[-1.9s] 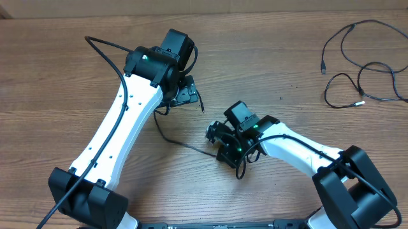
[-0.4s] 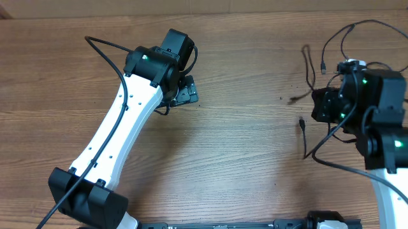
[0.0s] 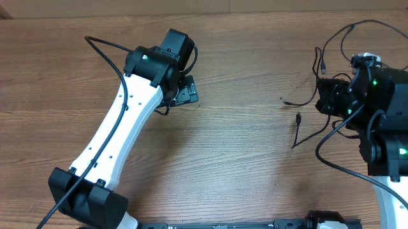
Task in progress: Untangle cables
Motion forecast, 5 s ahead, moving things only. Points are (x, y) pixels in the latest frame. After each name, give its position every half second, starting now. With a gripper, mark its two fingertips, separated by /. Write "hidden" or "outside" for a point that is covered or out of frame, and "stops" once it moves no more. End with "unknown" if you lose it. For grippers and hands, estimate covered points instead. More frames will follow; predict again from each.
black USB cable: (312, 102) (317, 102) (330, 106) (342, 110) (362, 112) (382, 115) (389, 116) (390, 117) (388, 116) (384, 113) (384, 114)
black cable with silver plug: (366, 87) (366, 87) (366, 87) (366, 87) (369, 93) (371, 99) (372, 101) stops
robot's right gripper: (320, 82)/(320, 82) (322, 77)/(322, 77) (348, 94)/(348, 94) (378, 101)/(378, 101) outside outside outside outside outside (385, 61)/(399, 85) (380, 53)/(406, 70)

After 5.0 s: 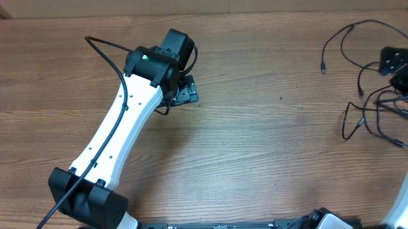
robot's left gripper: (153, 105)/(187, 97) (153, 105)/(187, 97) (153, 105)/(187, 97) (153, 105)/(187, 97) (153, 105)/(187, 97) (153, 105)/(187, 97) (153, 105)/(187, 97) (153, 105)/(186, 96) (143, 103)/(180, 92) (126, 103)/(165, 90) (110, 124)/(140, 114)
robot's right gripper: (385, 51)/outside (300, 84)/(329, 87) (254, 105)/(282, 98) stops

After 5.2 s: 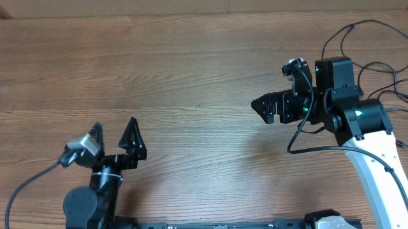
robot's left gripper: (101, 123)/(133, 118) (97, 126)/(132, 123) (109, 135)/(141, 133) stops
robot's right gripper: (254, 105)/(282, 98) (254, 105)/(282, 98) (254, 105)/(282, 98) (254, 105)/(282, 98) (254, 105)/(282, 98) (254, 105)/(282, 98) (254, 105)/(282, 98) (252, 95)/(280, 87) (252, 110)/(278, 97) (259, 122)/(288, 106) (261, 139)/(289, 123)

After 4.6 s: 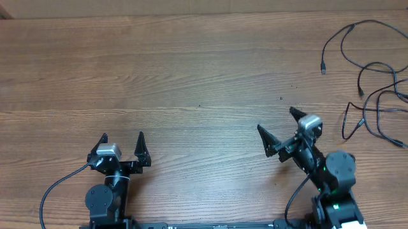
robot's right gripper: (260, 126)/(289, 109) (263, 139)/(291, 123) (277, 136)/(309, 125) (292, 129)/(325, 126) (289, 130)/(323, 125) (290, 130)/(324, 126) (292, 129)/(326, 126) (296, 128)/(331, 126) stops

